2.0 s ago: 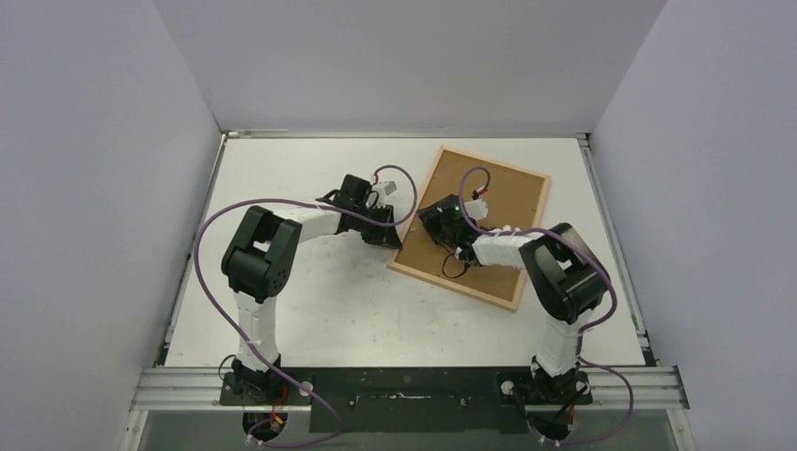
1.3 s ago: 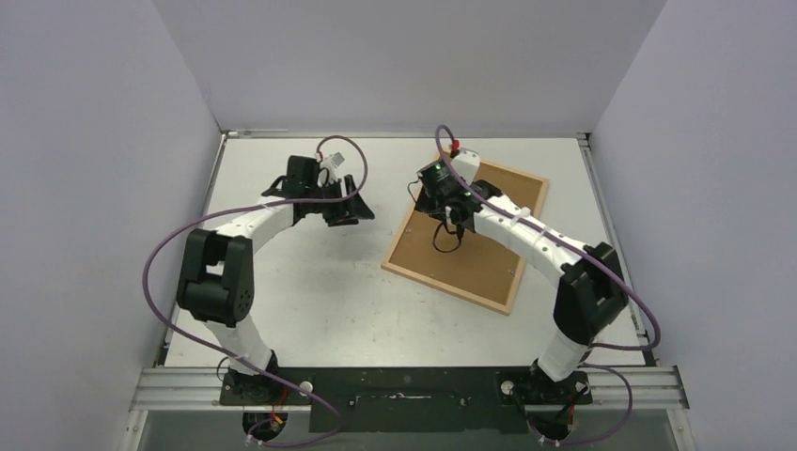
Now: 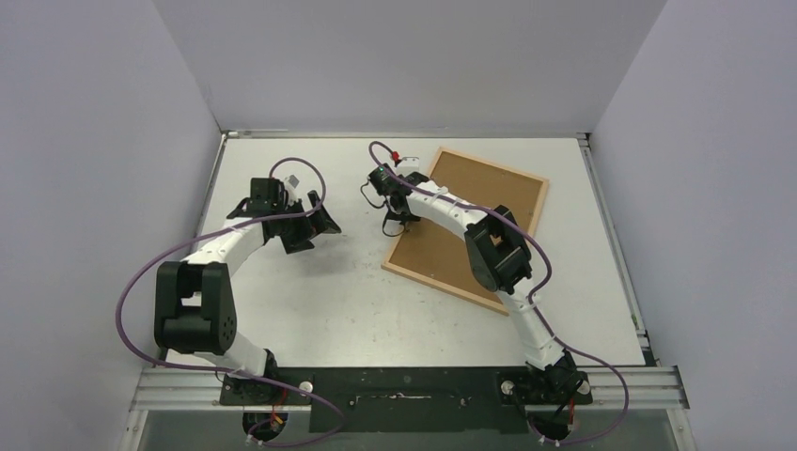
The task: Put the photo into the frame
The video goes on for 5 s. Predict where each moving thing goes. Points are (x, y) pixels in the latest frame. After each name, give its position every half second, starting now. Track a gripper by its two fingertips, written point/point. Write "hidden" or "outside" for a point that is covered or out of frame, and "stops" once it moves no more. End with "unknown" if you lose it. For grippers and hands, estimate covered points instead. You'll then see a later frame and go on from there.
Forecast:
wooden picture frame with photo: (471, 227) (468, 227) (467, 226) (465, 224) (460, 225) (458, 223) (450, 218) (418, 204) (373, 192) (370, 192) (385, 196)
robot's left gripper: (314, 245)/(340, 229) (314, 245)/(340, 230) (317, 248)/(342, 232) (344, 243)/(365, 232) (385, 242)/(395, 231) (394, 232)/(396, 230) (392, 223)/(395, 220) (361, 200)/(366, 198) (318, 181)/(326, 181) (334, 185)/(342, 187) (360, 191)/(368, 195)
robot's right gripper: (402, 216)/(413, 216) (400, 215)/(410, 217) (401, 216)/(408, 217) (399, 210)/(406, 212) (394, 212)/(400, 215) (393, 206)/(399, 210) (405, 181)/(425, 196) (464, 156)/(486, 172) (459, 172)/(480, 185) (439, 161)/(459, 178) (419, 144)/(440, 166)

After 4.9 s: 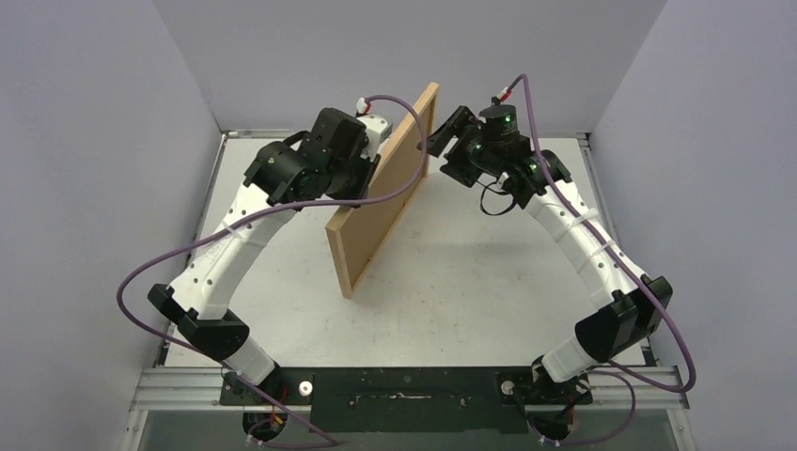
wooden picture frame with photo: (384, 196) (391, 198) (395, 200) (400, 201) (400, 201) (408, 205) (414, 223) (416, 235) (418, 239) stops
robot's left gripper: (356, 190)/(364, 194) (369, 192)/(377, 198) (381, 197)/(388, 203) (386, 203)/(393, 210) (388, 204)/(398, 214) (380, 189)/(415, 217) (342, 199)/(377, 199) (322, 246)/(353, 235) (322, 260)/(351, 251) (332, 241)/(358, 237) (343, 253)/(354, 251)
robot's right gripper: (420, 146)/(442, 167) (405, 140)/(425, 164) (413, 160)/(432, 177) (420, 166)/(437, 180) (424, 165)/(434, 173) (445, 180)/(453, 186) (465, 215)/(471, 221) (468, 239)/(474, 245) (470, 251)/(477, 257) (480, 239)/(503, 252) (476, 244)/(498, 257)

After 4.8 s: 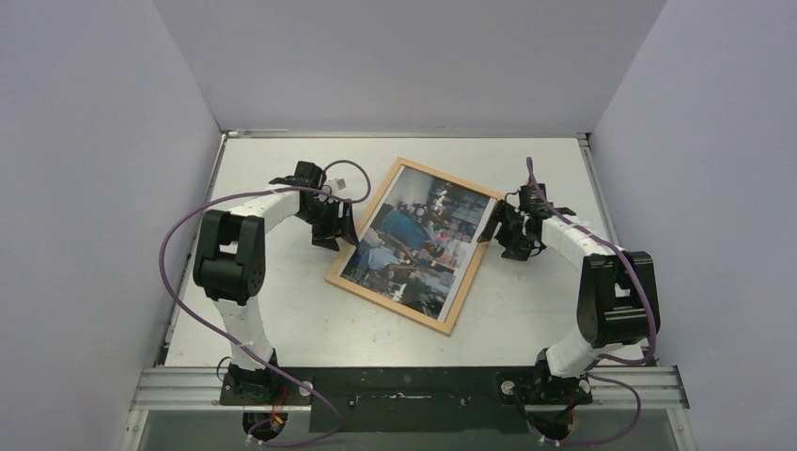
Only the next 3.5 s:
robot's left gripper: (340, 248)/(358, 245) (345, 269)/(352, 267) (359, 292)/(367, 290) (362, 285)/(385, 283) (333, 256)/(367, 256) (299, 236)/(338, 231) (220, 216)/(266, 200) unknown
robot's right gripper: (479, 241)/(503, 255) (470, 235)/(488, 245) (446, 201)/(463, 208) (449, 189)/(472, 198) (512, 171)/(542, 184) (548, 216)/(589, 239) (601, 205)/(649, 236) unknown

